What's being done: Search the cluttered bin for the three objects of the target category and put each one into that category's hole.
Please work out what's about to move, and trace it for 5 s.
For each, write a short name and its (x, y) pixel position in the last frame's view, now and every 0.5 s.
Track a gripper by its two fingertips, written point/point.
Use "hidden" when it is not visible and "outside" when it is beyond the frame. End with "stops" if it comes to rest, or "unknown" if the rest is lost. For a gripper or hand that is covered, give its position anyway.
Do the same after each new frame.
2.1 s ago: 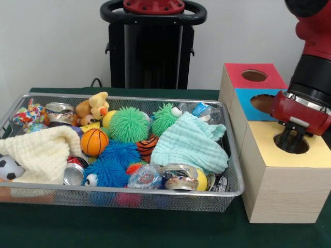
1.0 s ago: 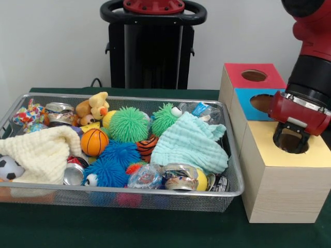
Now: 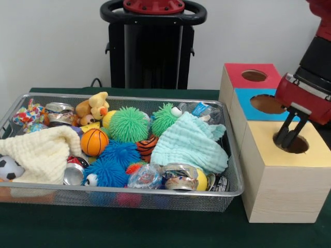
gripper: (277, 141)/(276, 141) (280, 128)/(280, 128) (270, 118)/(270, 118) (175, 135)/(175, 135) (115, 138)/(115, 138) (124, 131)/(124, 131) (117, 126)/(117, 126) (126, 118)/(126, 118) (130, 108)/(130, 108) (97, 96)/(97, 96) (73, 89)/(73, 89)

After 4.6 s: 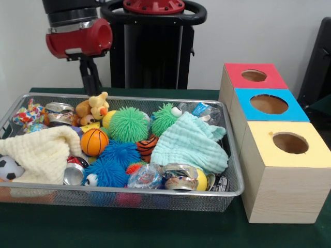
gripper: (84, 93)/(84, 93) (74, 90)/(74, 90) (88, 95)/(76, 96) (93, 100)/(74, 103) (81, 102)/(63, 106) (66, 104)/(47, 107) (54, 103)/(35, 107) (54, 109)/(34, 114) (47, 117)/(28, 121) (42, 109)/(25, 114) (50, 105)/(33, 110)

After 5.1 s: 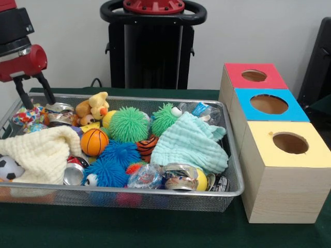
gripper: (50, 105)/(33, 110) (59, 108)/(43, 112) (68, 112)/(52, 117) (66, 110)/(52, 115) (60, 93)/(45, 98) (40, 87)/(21, 90) (26, 84)/(4, 86) (28, 89)/(6, 90) (51, 102)/(28, 103) (66, 113)/(45, 116) (63, 116)/(43, 119)

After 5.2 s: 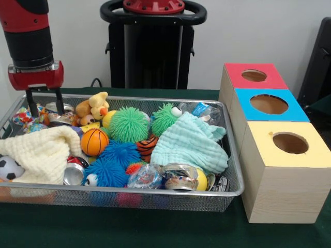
crushed silver can: (60, 114) (60, 114) (60, 114) (60, 114) (60, 114) (60, 114) (60, 114) (60, 114) (61, 114) (67, 116) (70, 118)
gripper: (61, 116)/(42, 119) (51, 112)/(31, 114) (46, 110)/(26, 112) (51, 117)/(32, 119) (53, 124)/(34, 126) (46, 122)/(27, 125) (43, 120)/(25, 122) (52, 111)/(34, 113) (57, 106)/(40, 109) (65, 108)/(49, 112) (71, 113)/(55, 117)

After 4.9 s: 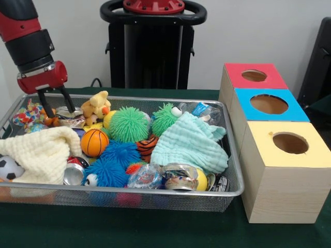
gripper: (70, 114)/(55, 118) (68, 113)/(53, 118) (60, 108)/(45, 114) (50, 110)/(35, 116) (49, 110)/(34, 116) (48, 110)/(32, 115) (45, 110)/(29, 116) (36, 116)/(23, 121) (27, 119)/(27, 119) (22, 117)/(22, 117) (23, 113)/(4, 118)

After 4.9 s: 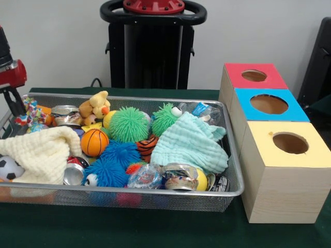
gripper: (20, 116)/(20, 116) (20, 112)/(2, 117) (14, 104)/outside (14, 89)/outside (29, 87)/(7, 90) (37, 96)/(16, 98) (45, 103)/(24, 107) (50, 106)/(31, 110) (55, 109)/(37, 113) stops

